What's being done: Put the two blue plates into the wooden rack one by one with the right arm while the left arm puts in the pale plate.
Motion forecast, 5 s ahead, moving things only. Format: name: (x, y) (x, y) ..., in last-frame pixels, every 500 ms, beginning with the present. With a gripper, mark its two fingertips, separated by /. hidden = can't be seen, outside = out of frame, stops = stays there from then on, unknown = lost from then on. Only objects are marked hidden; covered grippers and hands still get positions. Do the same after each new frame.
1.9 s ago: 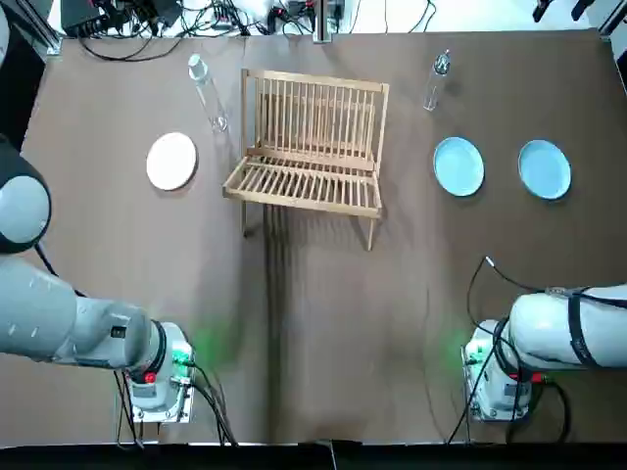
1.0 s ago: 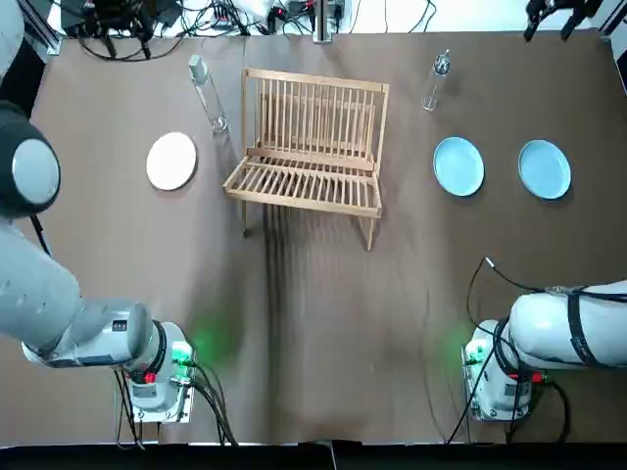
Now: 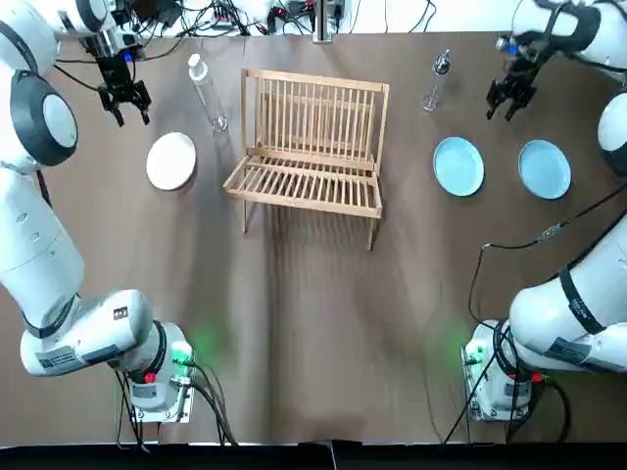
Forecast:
pale plate: (171, 161) (171, 161) (171, 161) (172, 164) (170, 169) (171, 163) (173, 152) (227, 163) (245, 163) (261, 162) (262, 163)
blue plate: (458, 166) (458, 166) (458, 166) (458, 172) (467, 156) (437, 149) (393, 148) (362, 172) (357, 172) stops
left gripper: (122, 125)/(147, 123) (130, 156)/(151, 155) (138, 168)/(157, 167) (146, 172)/(153, 170) (146, 168)/(150, 166) (143, 160)/(147, 158) (140, 151)/(144, 150) (193, 162)/(196, 160) (212, 163)/(215, 161) (218, 155)/(233, 147) (180, 116)/(211, 102)
right gripper: (488, 118)/(507, 120) (483, 151)/(496, 151) (480, 164)/(488, 166) (479, 169)/(483, 171) (489, 150)/(492, 151) (463, 148)/(466, 149) (424, 155)/(427, 157) (393, 178)/(396, 180) (387, 177)/(390, 179) (387, 170)/(394, 175) (411, 138)/(427, 147)

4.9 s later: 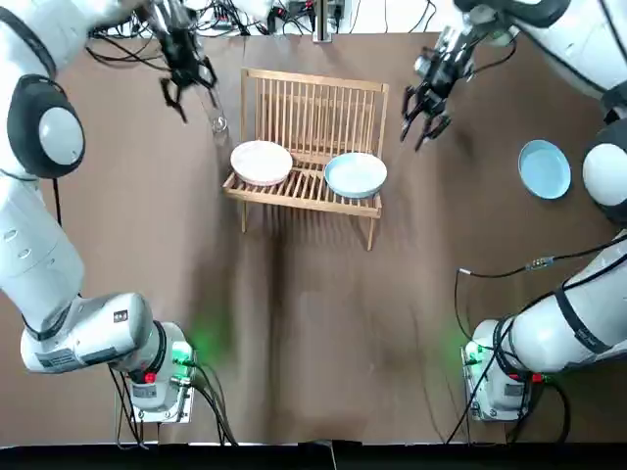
blue plate: (545, 169) (545, 169) (545, 169) (545, 169) (545, 172) (545, 175) (543, 176) (532, 168) (520, 159) (490, 156) (424, 164)
left gripper: (186, 122)/(217, 109) (139, 71)/(172, 61) (125, 49)/(160, 45) (120, 35)/(156, 36) stops
right gripper: (402, 141)/(416, 151) (474, 115)/(500, 122) (518, 127)/(544, 132) (554, 149)/(579, 152) (563, 161)/(581, 163) (564, 170)/(574, 172) (564, 177)/(567, 179) (555, 168)/(557, 170) (545, 160)/(548, 161) (517, 155)/(520, 156) (455, 163)/(458, 164)

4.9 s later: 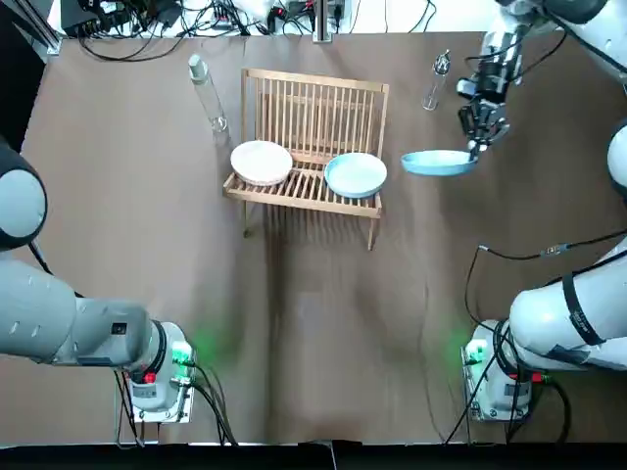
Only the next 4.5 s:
blue plate: (439, 163) (385, 167) (362, 165) (358, 168) stops
right gripper: (470, 160)/(473, 161) (415, 171)/(418, 173) (392, 172)/(395, 174) (388, 173)/(391, 175) (384, 171)/(390, 176) (396, 152)/(407, 161) (432, 115)/(447, 122) (470, 67)/(494, 70) (471, 50)/(503, 51) (472, 34)/(510, 32)

